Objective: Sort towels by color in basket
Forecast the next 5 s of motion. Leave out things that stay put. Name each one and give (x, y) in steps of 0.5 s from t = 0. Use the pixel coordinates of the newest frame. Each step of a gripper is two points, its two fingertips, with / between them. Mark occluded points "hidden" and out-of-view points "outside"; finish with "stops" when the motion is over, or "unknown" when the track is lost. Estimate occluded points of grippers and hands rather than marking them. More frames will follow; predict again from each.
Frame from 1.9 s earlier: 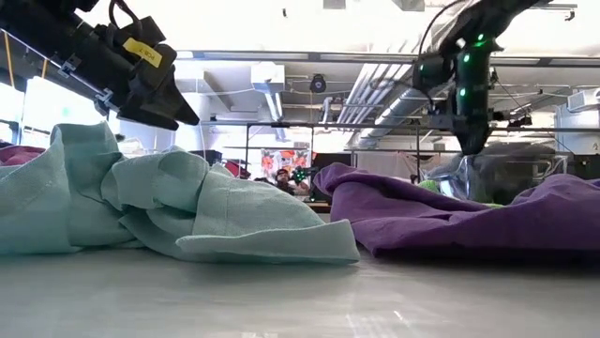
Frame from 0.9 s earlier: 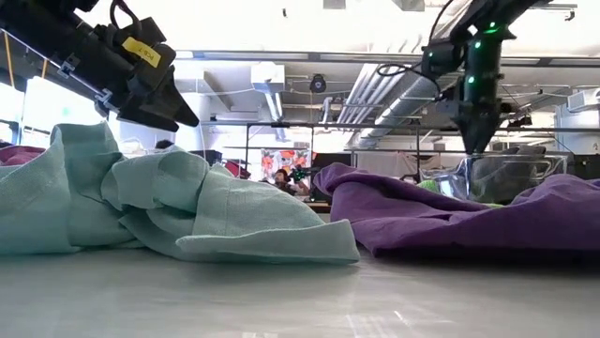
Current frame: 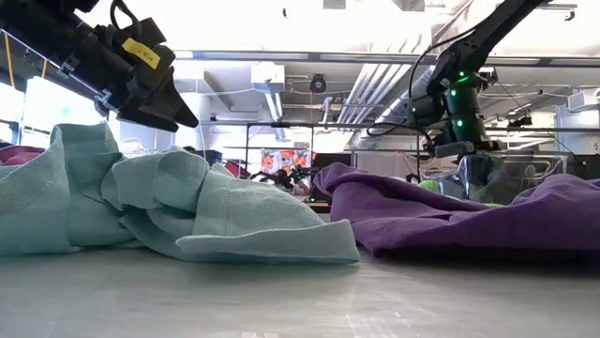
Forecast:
lime green towel: (434, 204) (434, 204) (434, 204) (434, 204) (434, 204) (434, 204) (434, 204) (434, 204) (434, 204) hidden (350, 182)
robot's left gripper: (179, 128)/(197, 124) (179, 128)/(197, 124) (180, 127)/(197, 124) (180, 127)/(197, 124) (180, 128)/(197, 124) (180, 128)/(197, 124) (188, 122)/(204, 116) (255, 74)/(267, 57) (276, 85)/(290, 72) (279, 64)/(297, 66) (324, 98)/(338, 112)
robot's right gripper: (479, 193)/(480, 192) (483, 149)/(489, 148) (514, 184)/(514, 184) (496, 171)/(501, 169) (467, 164)/(473, 163) (473, 180)/(479, 178) (445, 118)/(456, 118) (407, 117)/(409, 122) (408, 178)/(407, 179) (396, 234)/(397, 231) (339, 163)/(339, 163)

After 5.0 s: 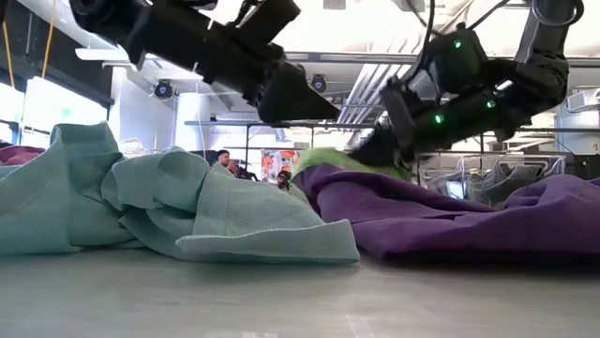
lime green towel: (350, 182) (329, 171) (346, 153) (325, 146) (208, 79) (143, 150) (150, 149) (157, 148) (148, 162) (147, 155) (147, 155)
robot's left gripper: (324, 98)/(338, 112) (327, 109)/(343, 130) (334, 126)/(351, 140) (330, 141)/(331, 142) (217, 70)/(217, 71) (146, 147)/(146, 148) (156, 179)/(163, 180) (152, 133)/(165, 134) (138, 163)/(151, 165) (136, 131)/(152, 132) (139, 142)/(155, 144)
robot's right gripper: (339, 163)/(339, 163) (330, 127)/(330, 127) (329, 95)/(329, 96) (331, 112)/(332, 119) (355, 89)/(358, 101) (354, 100)/(357, 112) (354, 101)/(357, 113) (356, 108)/(359, 118) stops

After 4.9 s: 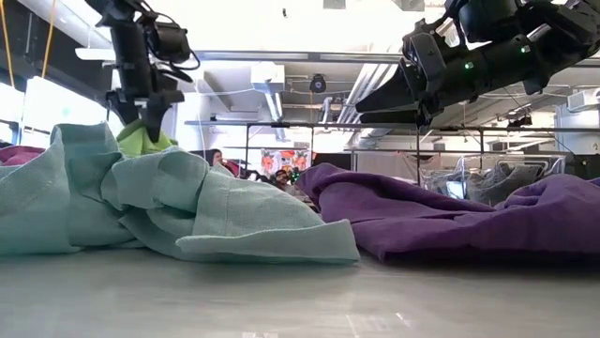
lime green towel: (147, 155) (146, 156) (145, 157) (151, 172) hidden hidden hidden hidden hidden hidden hidden
robot's left gripper: (139, 139)/(154, 142) (128, 142)/(149, 143) (138, 119)/(155, 119) (146, 161)/(151, 162) (154, 192)/(155, 192) (147, 157)/(158, 159) (155, 144)/(164, 146) (152, 175)/(160, 177) (167, 129)/(180, 128) (242, 83)/(249, 74) (281, 93)/(289, 84)
robot's right gripper: (356, 110)/(360, 120) (356, 111)/(360, 121) (357, 112)/(360, 122) (359, 117)/(362, 126) (359, 119)/(363, 129) (358, 116)/(362, 126) (358, 116)/(362, 126) (358, 116)/(362, 126) (359, 118)/(363, 128) (366, 122)/(364, 128) (479, 120)/(440, 131)

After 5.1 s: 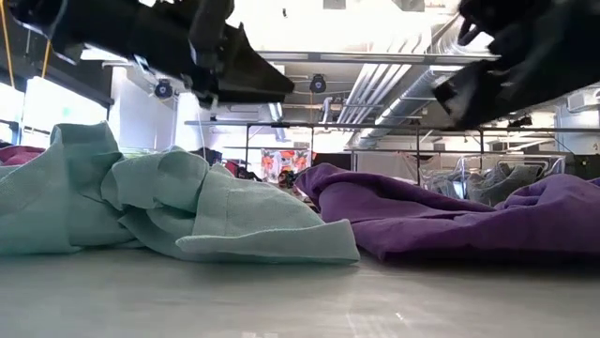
purple towel: (461, 219) (460, 220) (443, 219) (369, 180) (341, 124) (360, 136) (367, 139) (368, 135) (382, 138) (380, 145) (361, 162)
robot's left gripper: (285, 99)/(293, 91) (289, 129)/(298, 124) (311, 91)/(319, 88) (341, 19)/(350, 20) (340, 45)/(351, 45) (338, 87)/(350, 85) (351, 70)/(361, 63) (354, 72)/(362, 61) (374, 97)/(383, 78) (379, 96)/(384, 86) (363, 114)/(364, 114)
robot's right gripper: (512, 108)/(465, 129) (561, 118)/(486, 148) (501, 252)/(481, 249) (357, 161)/(357, 162) (345, 86)/(345, 87) (349, 63)/(349, 64) (355, 38)/(354, 40) (356, 39)/(355, 41) (352, 66)/(351, 67) (356, 59)/(352, 66) (405, 79)/(391, 98)

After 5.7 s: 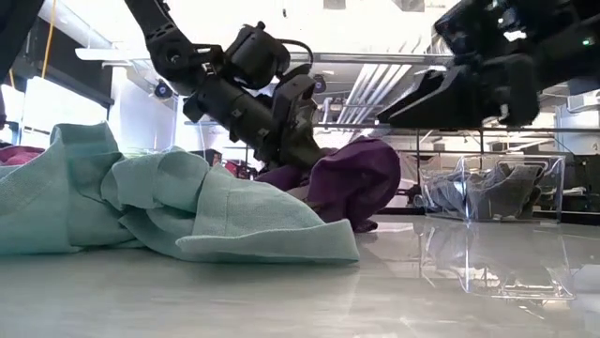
purple towel: (333, 188) (333, 199) (337, 201) (336, 198) (349, 207) (346, 205) (344, 205) (340, 206) (340, 206) (350, 204) (358, 201)
robot's left gripper: (334, 182)/(335, 180) (323, 192)/(332, 175) (292, 136)/(296, 124) (324, 151)/(313, 168) (339, 186)/(335, 208) (321, 216)/(321, 222) (328, 217)/(328, 217) (330, 215)/(330, 216) (285, 182)/(284, 185) (287, 210)/(293, 215) (321, 220)/(326, 225)
robot's right gripper: (389, 123)/(377, 120) (328, 181)/(326, 173) (346, 230)/(344, 225) (345, 205)/(344, 207) (350, 201)/(345, 209) (363, 146)/(351, 152) (357, 181)/(337, 176) (343, 205)/(329, 191) (347, 226)/(345, 224) (354, 211)/(353, 210) (341, 197)/(335, 191)

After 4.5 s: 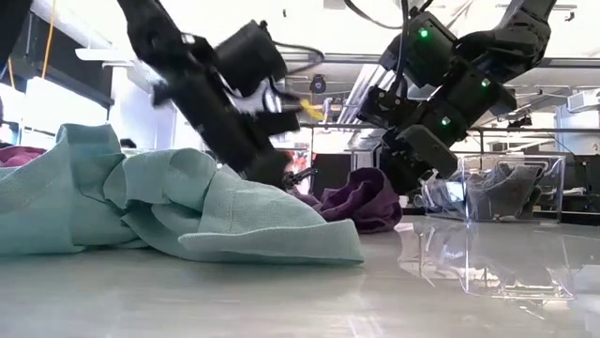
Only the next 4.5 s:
purple towel: (350, 204) (358, 201) (365, 201) (405, 202) (484, 103) (486, 153) (484, 177) (484, 172) (484, 173) (483, 178)
robot's left gripper: (287, 210)/(293, 215) (321, 220)/(326, 225) (328, 202)/(330, 210) (242, 192)/(244, 199) (282, 175)/(284, 182) (288, 172)/(290, 178) stops
robot's right gripper: (354, 211)/(353, 210) (341, 197)/(335, 191) (341, 222)/(335, 216) (385, 209)/(385, 207) (472, 104)/(474, 102) (477, 151)/(477, 149) (481, 199)/(481, 194) (466, 150)/(472, 146) (485, 155)/(487, 154) (486, 191)/(486, 191)

